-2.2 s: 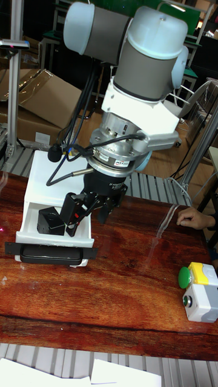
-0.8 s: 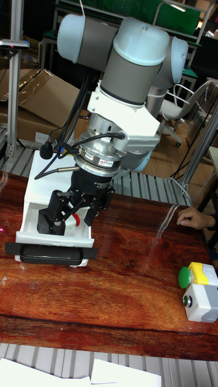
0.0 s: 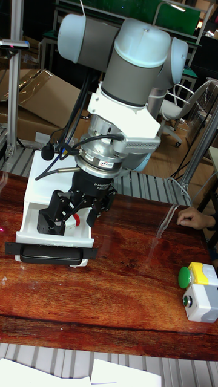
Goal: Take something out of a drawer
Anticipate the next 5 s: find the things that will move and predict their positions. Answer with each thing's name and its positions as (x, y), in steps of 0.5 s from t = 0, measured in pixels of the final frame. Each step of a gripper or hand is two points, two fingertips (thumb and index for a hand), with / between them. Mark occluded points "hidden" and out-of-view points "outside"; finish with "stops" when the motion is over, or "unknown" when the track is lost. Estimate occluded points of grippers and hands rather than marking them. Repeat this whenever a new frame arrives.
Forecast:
black two-finger gripper: (58, 234)/(90, 226) (58, 234)/(91, 226) (53, 230)/(85, 221) (48, 227)/(81, 218) (45, 228)/(78, 218) (44, 229)/(77, 219) (44, 230)/(76, 220) (43, 230)/(75, 221) (43, 229)/(74, 221) (43, 229)/(74, 222) (43, 232)/(75, 226)

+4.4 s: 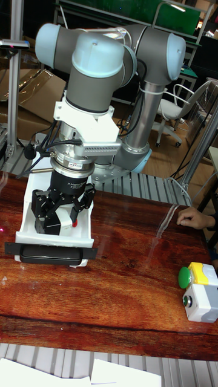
black and white box with red button: (54, 224) (56, 225) (57, 226) (57, 225) (58, 224) (59, 221) (63, 215) (77, 208) (101, 204) (120, 216) (136, 240)
white drawer with black handle: (55, 233) (55, 233) (55, 234) (56, 235) (56, 237) stops
black two-finger gripper: (43, 229)/(73, 222) (43, 231)/(75, 225) (44, 233)/(77, 227) (46, 231)/(78, 225) (47, 229)/(79, 223) (49, 224)/(80, 219) (55, 216)/(86, 211) (69, 207)/(99, 205) (91, 200)/(121, 200) (108, 212)/(139, 212) (122, 237)/(153, 236)
human hand: (181, 223)/(177, 224) (181, 223)/(177, 224) (181, 223)/(177, 224) (181, 223)/(177, 224) (181, 223)/(177, 224) (180, 223)/(177, 224) (181, 220)/(176, 221) (183, 214)/(177, 216) (185, 212)/(184, 220) (186, 211)/(187, 222) (186, 211)/(187, 222)

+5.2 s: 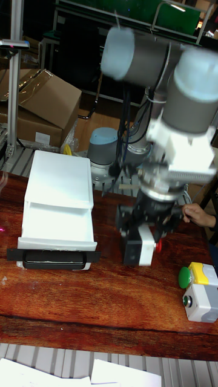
black and white box with red button: (139, 245) (132, 266) (127, 280) (126, 287) (126, 288) (126, 290) (126, 291) (128, 291) (130, 293) (132, 298) (134, 302)
black two-finger gripper: (125, 242)/(156, 241) (118, 264)/(149, 262) (114, 279)/(144, 276) (112, 286)/(143, 283) (113, 287)/(143, 284) (113, 289)/(143, 285) (114, 290)/(144, 285) (116, 291)/(146, 285) (118, 290)/(147, 283) (122, 277)/(144, 273) (125, 266)/(142, 264)

